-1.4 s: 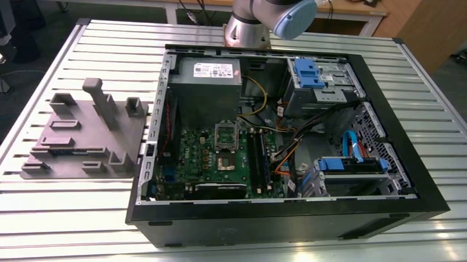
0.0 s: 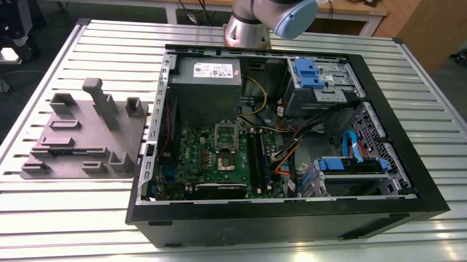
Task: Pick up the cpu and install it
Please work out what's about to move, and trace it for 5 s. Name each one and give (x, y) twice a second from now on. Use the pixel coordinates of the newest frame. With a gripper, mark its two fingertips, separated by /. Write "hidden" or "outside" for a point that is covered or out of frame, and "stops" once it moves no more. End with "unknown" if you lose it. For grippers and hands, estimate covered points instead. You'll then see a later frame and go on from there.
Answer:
square silver CPU chip: (8, 55) (13, 56) (17, 56) (22, 56) (25, 56) (26, 55) (27, 55) (28, 54) (30, 54) (33, 54) (36, 54)
gripper: (32, 56)/(6, 56) (37, 56)/(11, 56) (42, 57)/(16, 56) (46, 57)/(21, 57) (46, 57)/(21, 57) (46, 56)/(20, 56) (45, 54)/(19, 54) (49, 54)/(23, 54) (52, 55)/(27, 54) (54, 55)/(29, 54) (59, 55)/(33, 55)

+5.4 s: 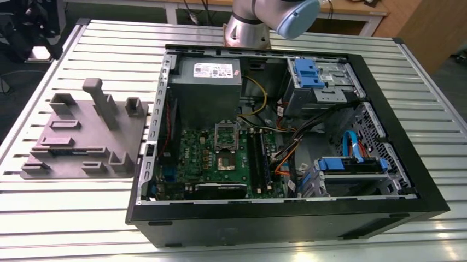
square silver CPU chip: (40, 54) (42, 54) (44, 54) (46, 54) (48, 54) (50, 54) (52, 55) (53, 55) stops
gripper: (61, 55)/(36, 55) (63, 55)/(38, 55) (65, 55)/(40, 55) (67, 55)/(42, 55) (69, 55)/(43, 55) (70, 55)/(45, 55) (71, 55)/(46, 55) (73, 55)/(48, 55) stops

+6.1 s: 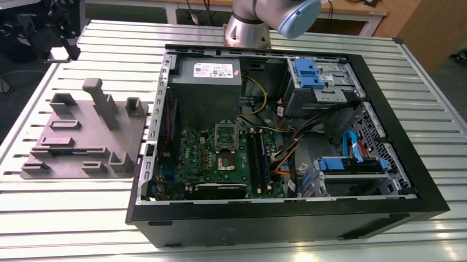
square silver CPU chip: (59, 55) (61, 55) (64, 55) (66, 55) (68, 55) (71, 55) (73, 55) (76, 55) (78, 55) (80, 55) (83, 55)
gripper: (79, 56)/(54, 55) (80, 56)/(55, 55) (83, 56)/(58, 56) (86, 56)/(61, 56) (88, 56)/(63, 56) (91, 56)/(66, 56) (93, 56)/(68, 56) (95, 56)/(70, 56) (97, 56)/(72, 56) (99, 56)/(74, 56) (101, 57)/(77, 56)

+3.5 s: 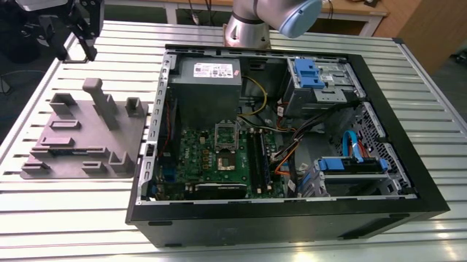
square silver CPU chip: (76, 55) (78, 55) (80, 55) (83, 55) (85, 55) (87, 55) (89, 55) (92, 55) (95, 55) (102, 56) (108, 56)
gripper: (95, 56)/(70, 56) (97, 56)/(72, 56) (99, 56)/(74, 56) (101, 57)/(77, 56) (104, 57)/(79, 56) (106, 57)/(81, 56) (108, 57)/(83, 57) (110, 57)/(86, 57) (115, 57)/(90, 57) (120, 57)/(96, 57) (125, 58)/(101, 57)

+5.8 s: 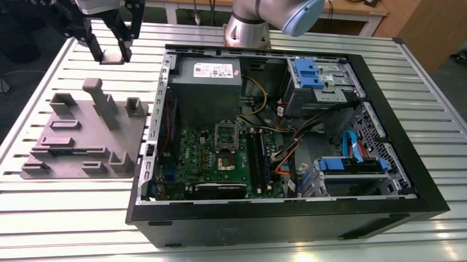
square silver CPU chip: (112, 57) (114, 57) (116, 57) (118, 57) (120, 57) (122, 57) (126, 58) (131, 58) (135, 58) (140, 58) (146, 58)
gripper: (130, 58)/(106, 57) (132, 58)/(107, 58) (133, 58)/(109, 58) (135, 58)/(111, 58) (137, 58)/(113, 58) (139, 58)/(115, 58) (141, 58)/(117, 58) (143, 58)/(119, 58) (146, 58)/(122, 58) (153, 59)/(129, 59) (163, 59)/(140, 59)

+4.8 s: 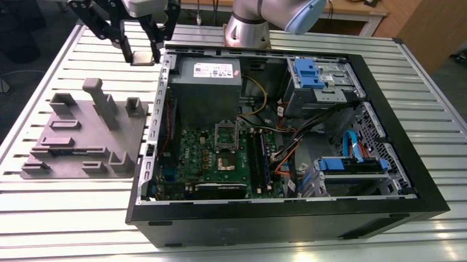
square silver CPU chip: (142, 58) (151, 59) (160, 59) (169, 60) (183, 62) (189, 62) (192, 71) (202, 72) (214, 73) (221, 74) (228, 75)
gripper: (160, 59)/(136, 59) (168, 60)/(145, 60) (174, 61)/(151, 60) (185, 61)/(162, 61) (198, 63)/(176, 62) (204, 64)/(181, 63) (207, 73)/(184, 73) (218, 74)/(195, 74) (229, 75)/(206, 75) (238, 76)/(216, 75) (248, 76)/(226, 76)

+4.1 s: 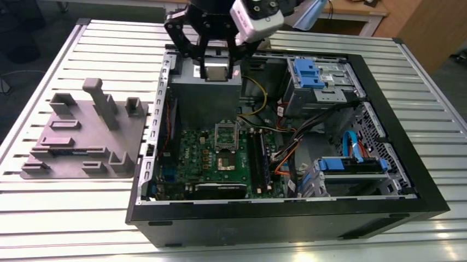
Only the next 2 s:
square silver CPU chip: (216, 74) (223, 74) (229, 75) (236, 75) (241, 76)
gripper: (231, 75)/(208, 75) (240, 76)/(218, 76) (250, 77)/(228, 76) stops

